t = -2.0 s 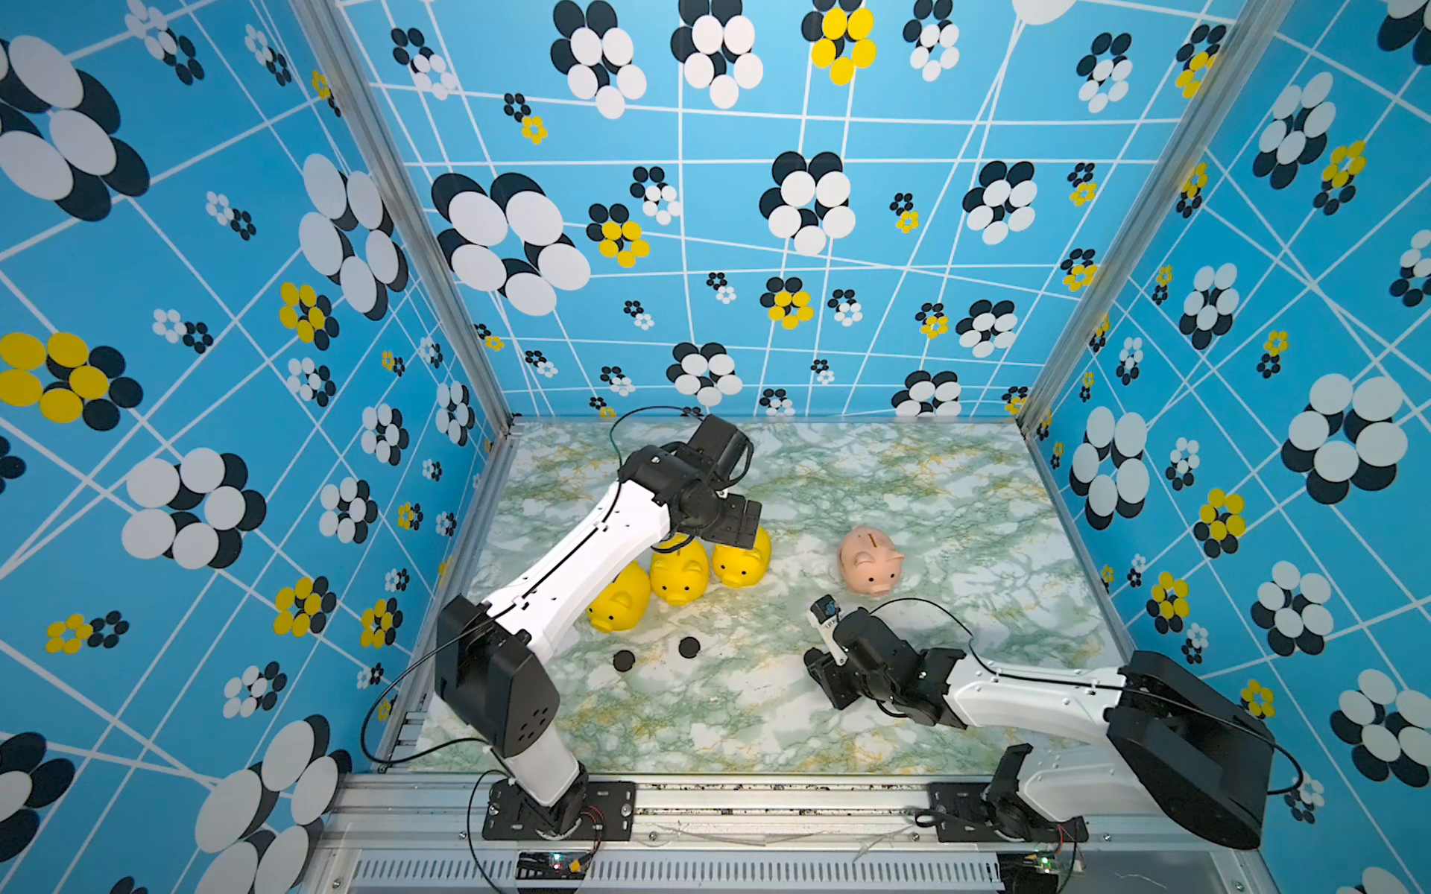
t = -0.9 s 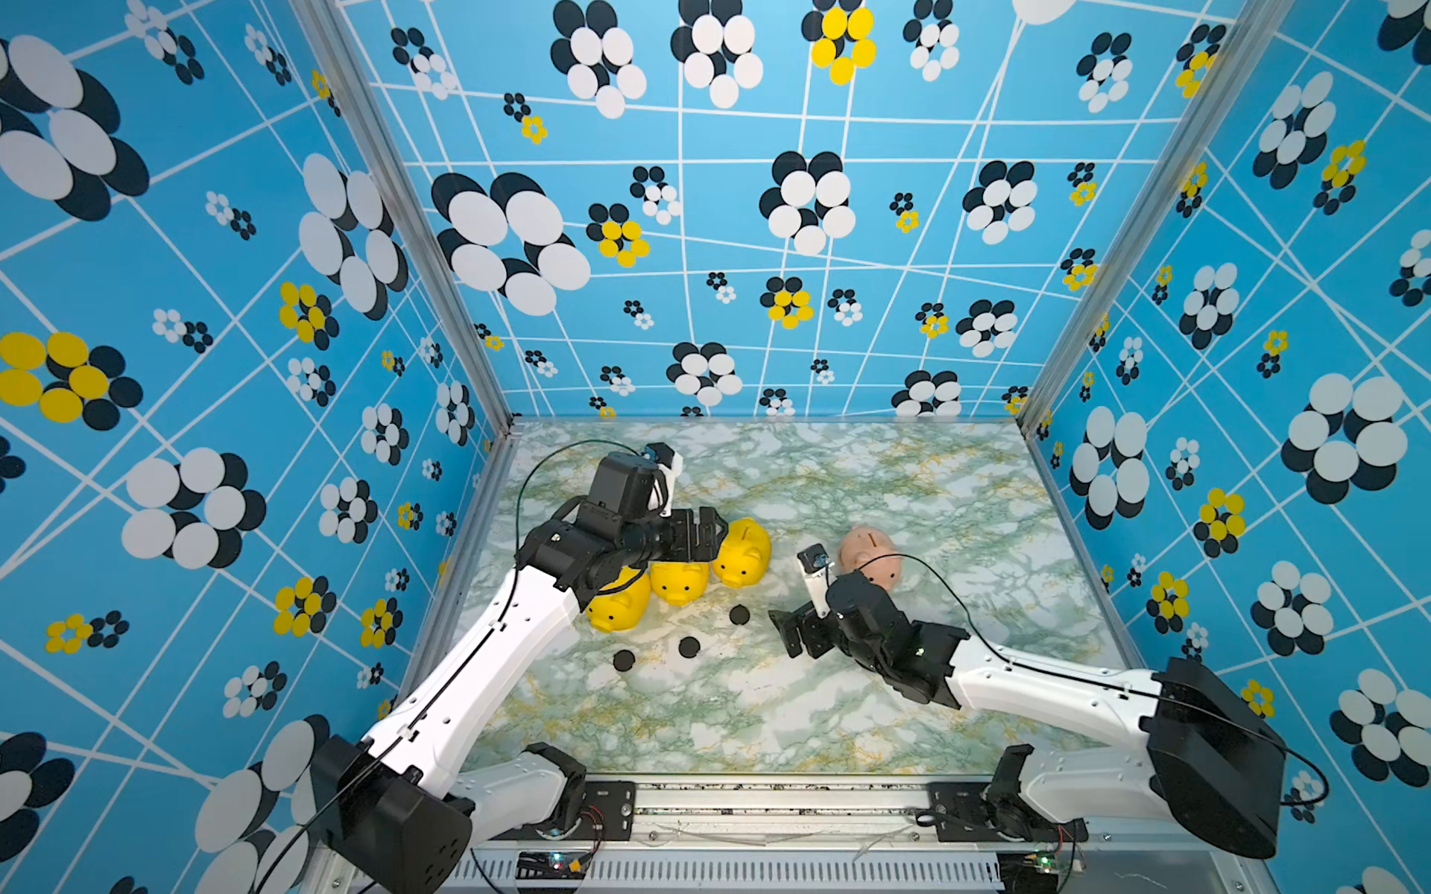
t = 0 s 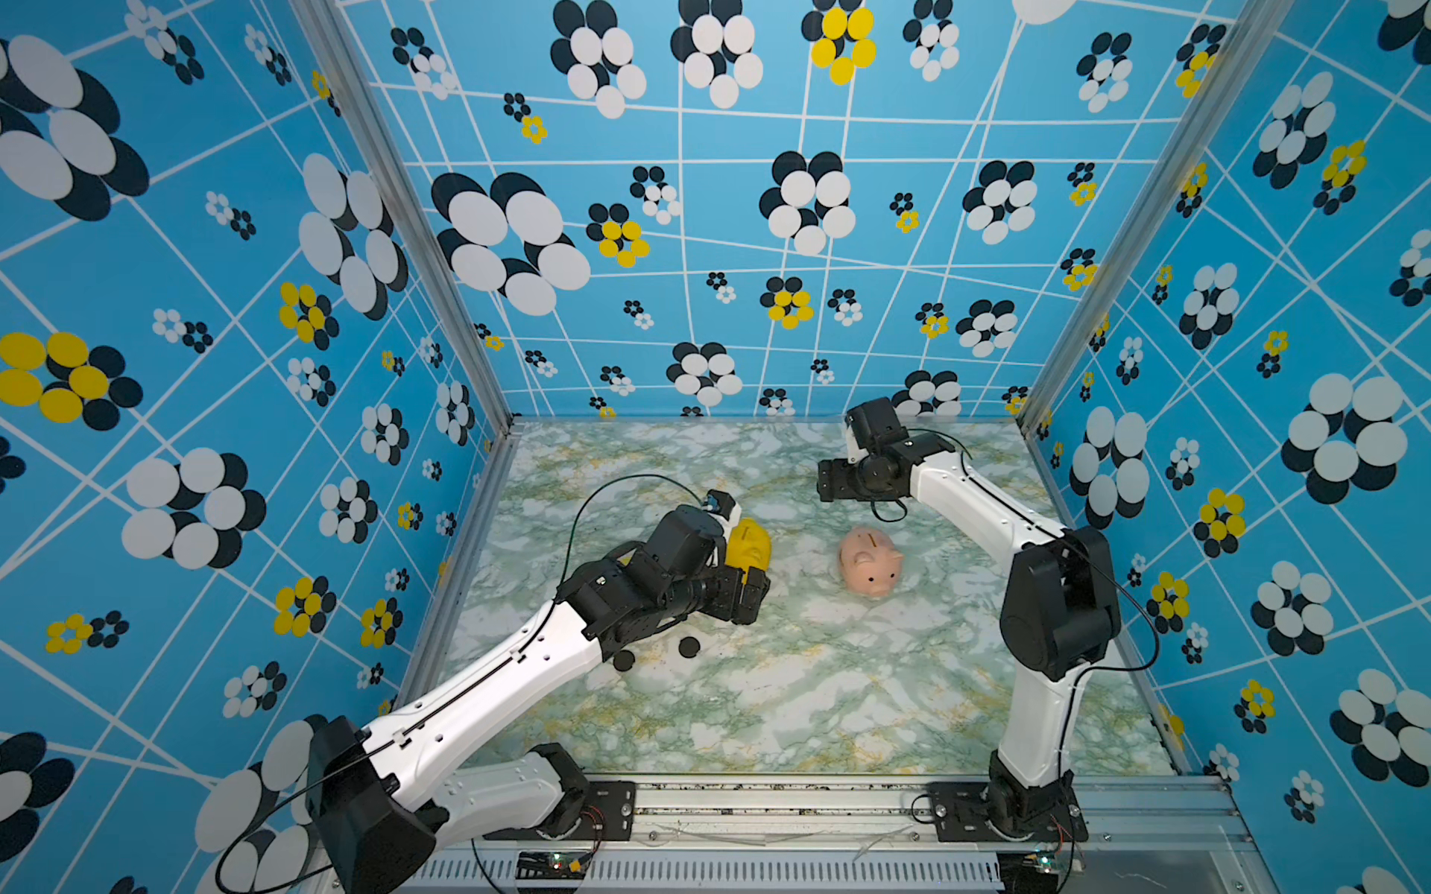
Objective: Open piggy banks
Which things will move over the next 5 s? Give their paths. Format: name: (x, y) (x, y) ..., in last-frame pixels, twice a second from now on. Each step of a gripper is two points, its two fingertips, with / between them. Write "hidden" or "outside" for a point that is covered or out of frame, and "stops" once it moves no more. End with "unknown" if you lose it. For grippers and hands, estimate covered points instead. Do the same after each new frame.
pink piggy bank: (870, 561) (875, 588) (870, 641) (867, 644) (821, 655) (815, 657) (812, 657) (813, 660) (815, 668) (810, 669) (794, 663)
robot's left gripper: (711, 566)/(769, 584) (709, 570)/(765, 590) (718, 579)/(773, 600) (741, 592)/(795, 618) (750, 598)/(806, 621) (779, 617)/(832, 651) (790, 638)/(844, 677) (786, 643)/(835, 677) (793, 661)/(841, 682) (776, 665)/(826, 673) (754, 647)/(805, 655)
robot's right gripper: (818, 487)/(862, 487) (843, 529)/(879, 528) (850, 588)/(886, 600) (904, 611)/(949, 621) (860, 657)/(904, 661) (872, 638)/(933, 648) (894, 621)/(954, 631) (894, 623)/(954, 631) (889, 617)/(948, 620) (865, 609)/(919, 608) (857, 615)/(908, 614)

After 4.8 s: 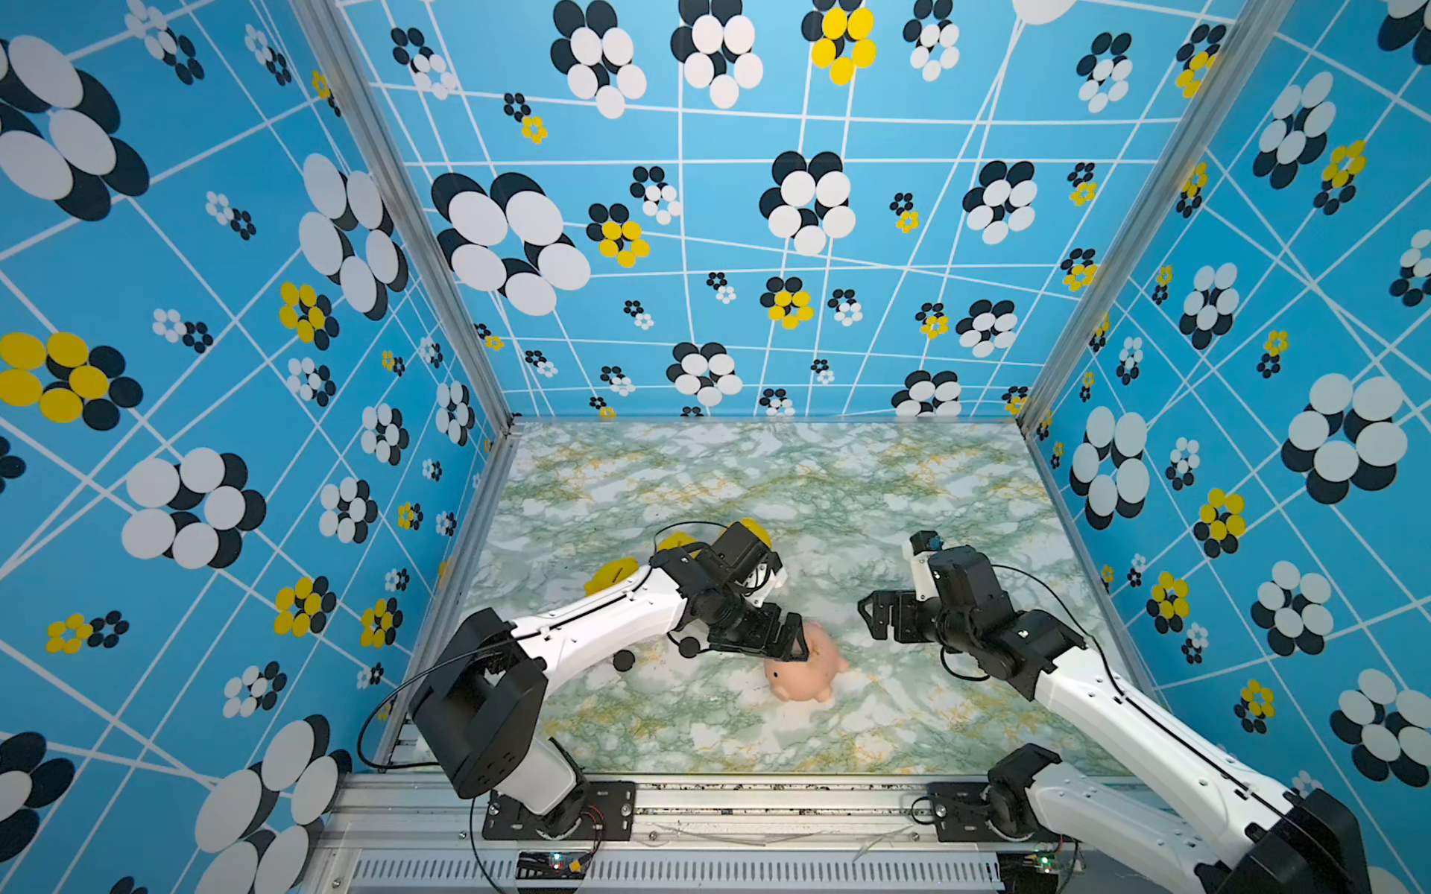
robot's left gripper: (757, 649)/(807, 657) (748, 640)/(799, 650) (757, 617)/(810, 632) (753, 618)/(810, 627) (756, 621)/(814, 629) (757, 618)/(813, 623) (766, 618)/(819, 623) (763, 619)/(815, 627) (756, 603)/(809, 623) (761, 628)/(814, 653) (770, 617)/(818, 629)
robot's right gripper: (859, 606)/(911, 605) (855, 634)/(904, 633) (824, 659)/(869, 655) (807, 666)/(851, 660) (802, 673)/(846, 668) (822, 673)/(866, 667) (821, 666)/(846, 661) stops

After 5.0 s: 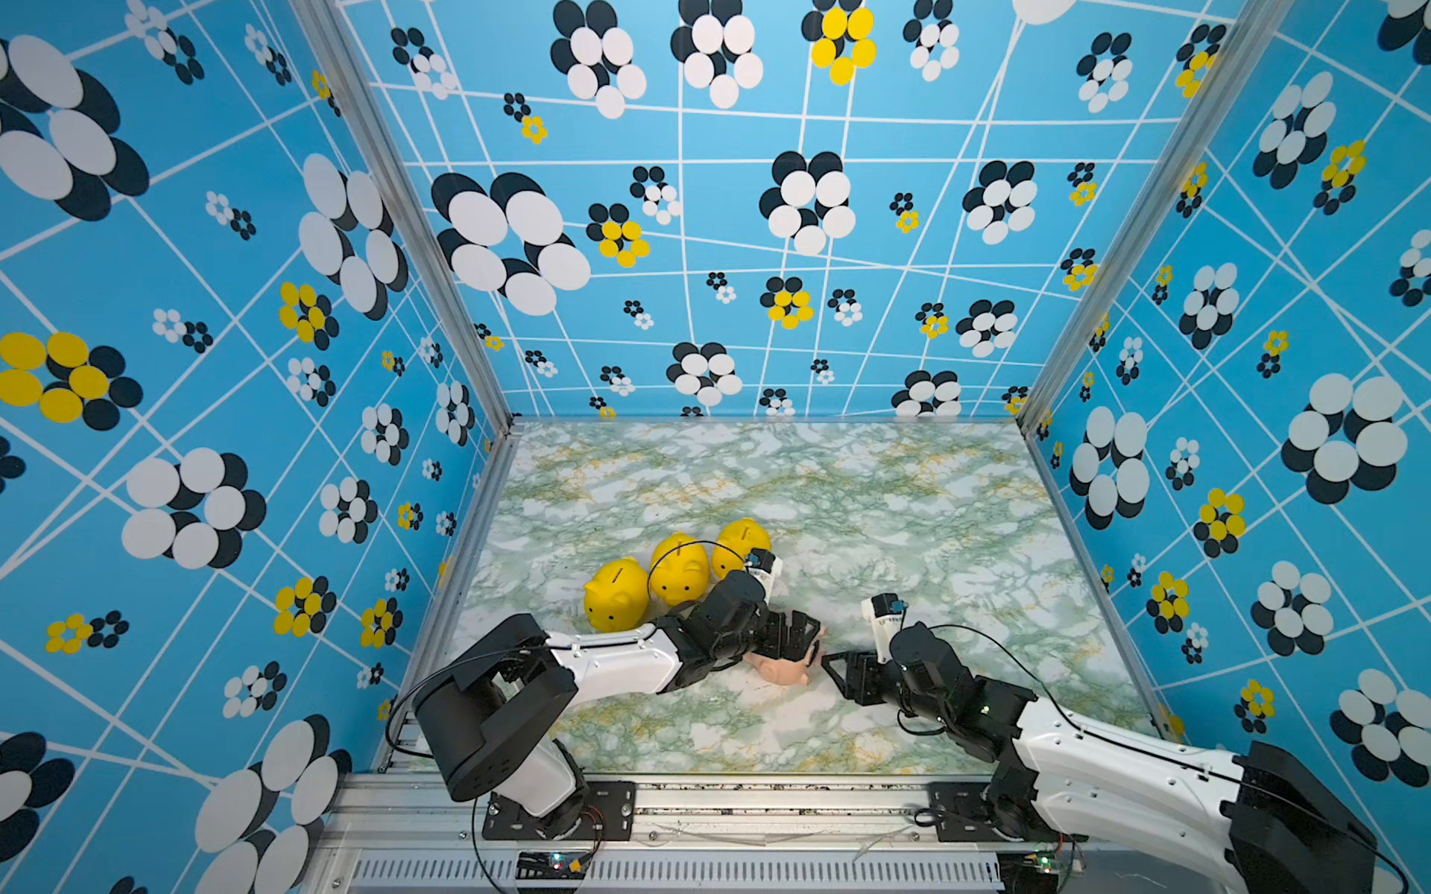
pink piggy bank: (785, 653) (785, 651) (785, 649) (785, 647) (781, 640) (775, 632) (767, 625) (761, 620) (760, 619) (769, 627) (795, 649)
robot's left gripper: (770, 617)/(818, 629) (772, 619)/(816, 626) (772, 619)/(816, 624) (771, 618)/(814, 620) (772, 617)/(814, 620) (761, 605)/(803, 608) (759, 601)/(798, 604) (752, 593)/(791, 597) (753, 591)/(792, 597) (765, 601)/(803, 609) (781, 615)/(819, 623)
robot's right gripper: (823, 661)/(847, 660) (823, 651)/(837, 650) (812, 647)/(820, 647) (811, 645)/(817, 646) (808, 643)/(815, 645) (796, 631)/(797, 631) (789, 627)/(790, 626) (782, 619)/(782, 618) (786, 616)/(786, 615) (793, 631)/(807, 599) (831, 627)/(867, 586)

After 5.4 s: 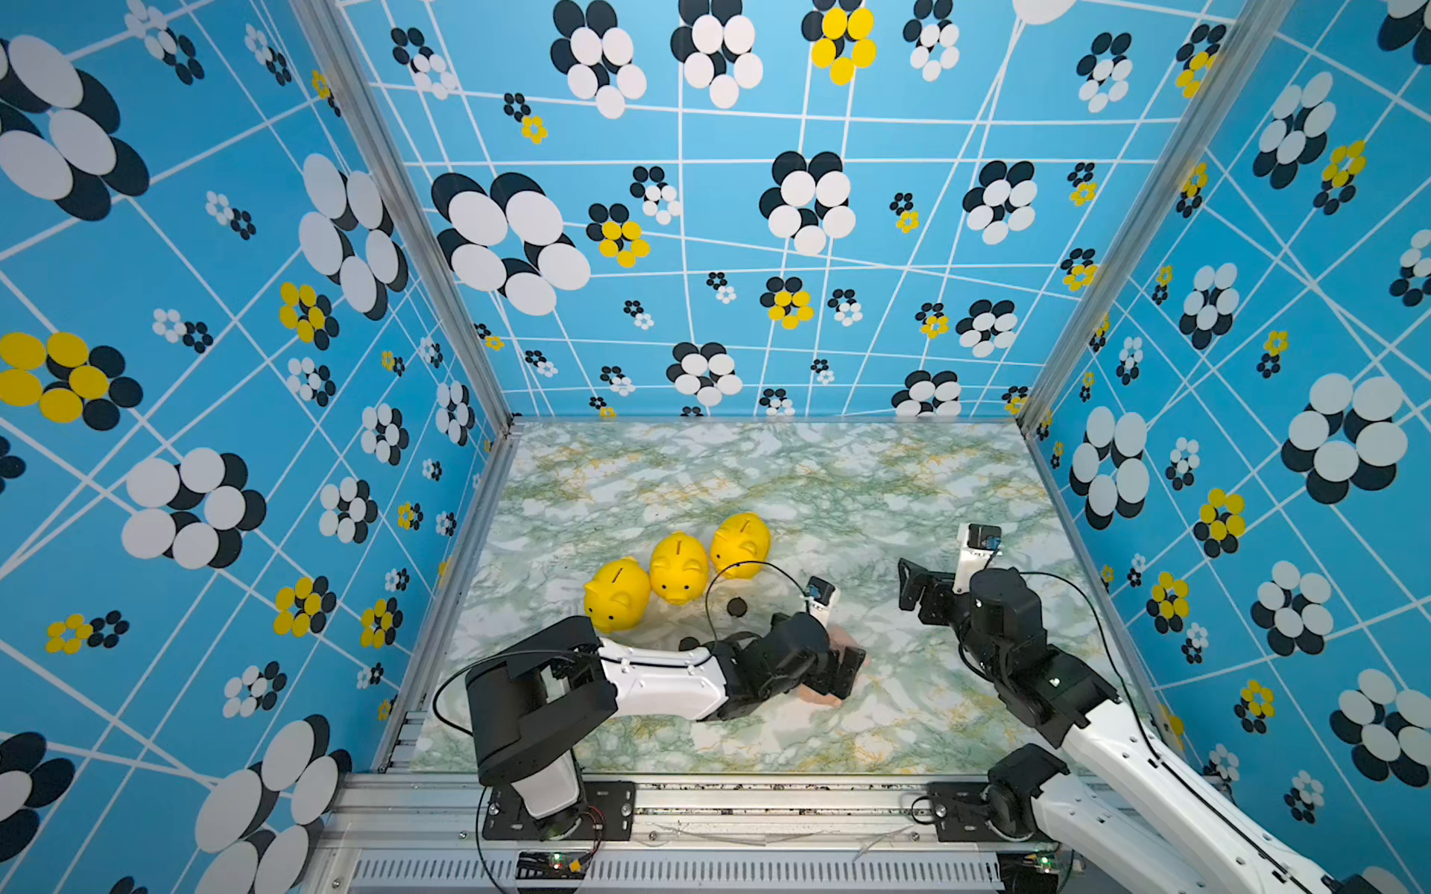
robot's left gripper: (810, 632)/(861, 659) (826, 633)/(873, 671) (827, 623)/(853, 663) (877, 599)/(911, 654) (805, 603)/(846, 658) (793, 624)/(846, 661) (803, 613)/(851, 636) (802, 573)/(855, 603) (632, 507)/(688, 525) (547, 537)/(606, 535) (555, 527)/(610, 520)
robot's right gripper: (901, 563)/(957, 568) (911, 578)/(966, 598) (902, 582)/(956, 599) (894, 587)/(948, 600) (888, 597)/(940, 607) (879, 613)/(926, 623) (882, 628)/(928, 641) (892, 628)/(944, 639) (905, 584)/(964, 586) (913, 562)/(975, 559) (915, 567)/(975, 564)

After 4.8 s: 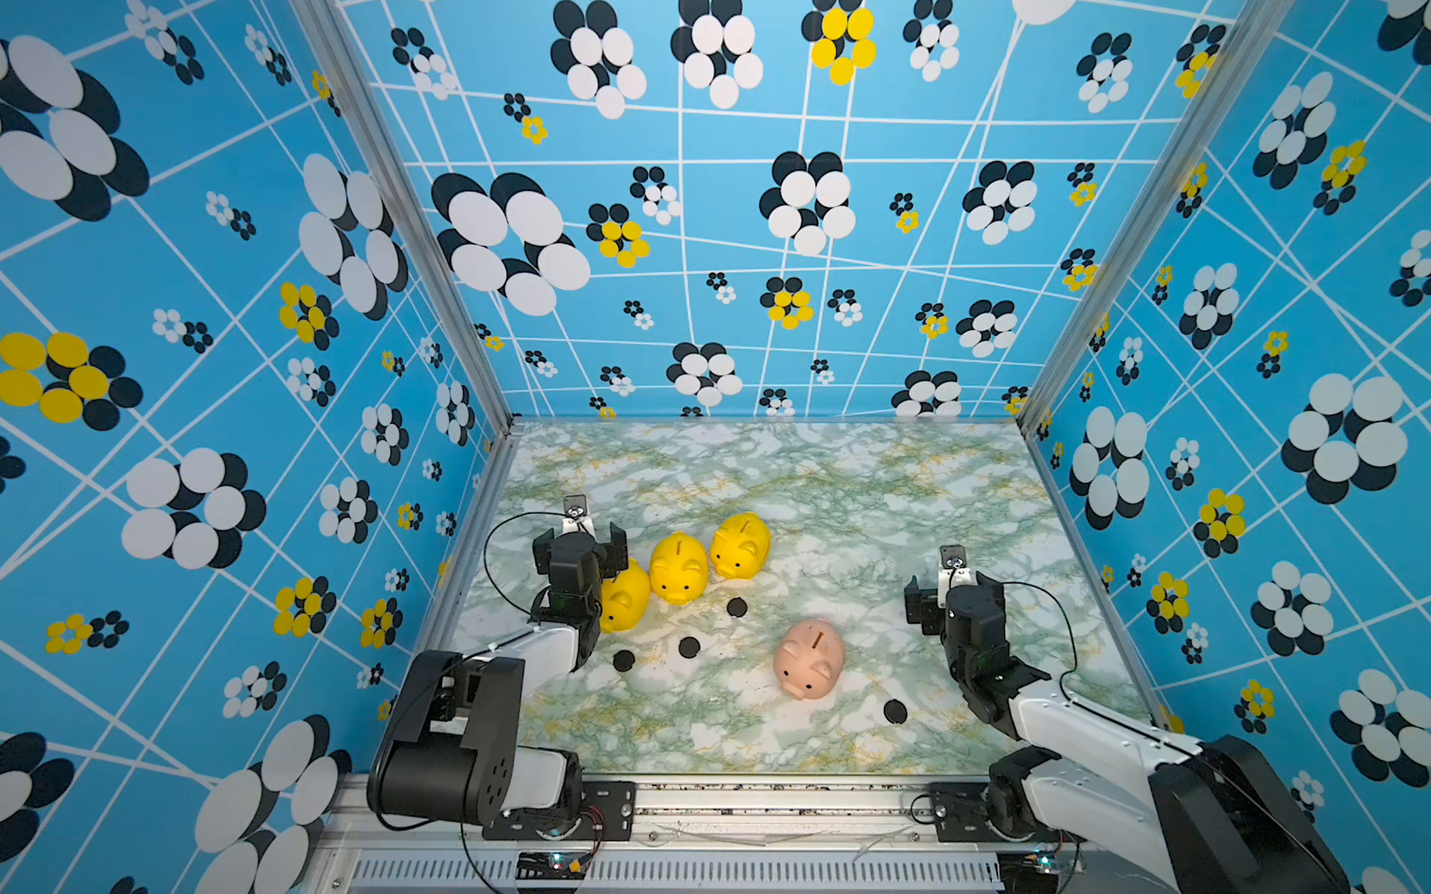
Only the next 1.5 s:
robot's right gripper: (915, 578)/(975, 575) (915, 549)/(974, 548) (932, 540)/(990, 542) (938, 529)/(994, 536)

